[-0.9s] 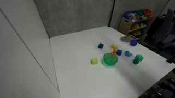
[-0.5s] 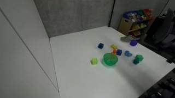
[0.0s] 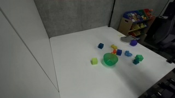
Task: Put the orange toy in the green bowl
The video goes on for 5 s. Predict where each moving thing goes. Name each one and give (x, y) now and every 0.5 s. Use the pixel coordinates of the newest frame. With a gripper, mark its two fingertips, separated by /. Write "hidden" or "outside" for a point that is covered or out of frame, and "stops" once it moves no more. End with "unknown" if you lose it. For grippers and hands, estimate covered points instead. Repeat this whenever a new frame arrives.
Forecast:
orange toy: (114, 53) (114, 53) (114, 53) (114, 53) (114, 53) (114, 53) (114, 53) (114, 53) (114, 53) (114, 53) (113, 49)
gripper: (170, 21)/(164, 23) (157, 27)/(150, 30) (146, 34)/(139, 36) (138, 37)/(131, 39) (131, 39)/(124, 41) (125, 44)/(118, 45) (121, 47)/(114, 48) (119, 49)/(112, 49) (119, 50)/(111, 50) (117, 51)/(113, 51) (115, 47)/(113, 47)

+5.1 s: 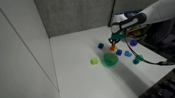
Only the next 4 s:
orange toy: (112, 48) (110, 45) (110, 49) (108, 57) (108, 61) stops
gripper: (114, 45)/(113, 46) (112, 42)/(111, 43) (111, 46)/(110, 46) (112, 49)/(110, 50) (116, 44)/(109, 46) (121, 33)/(113, 36) (130, 28)/(123, 31) (142, 28)/(134, 31) (154, 25)/(145, 29)

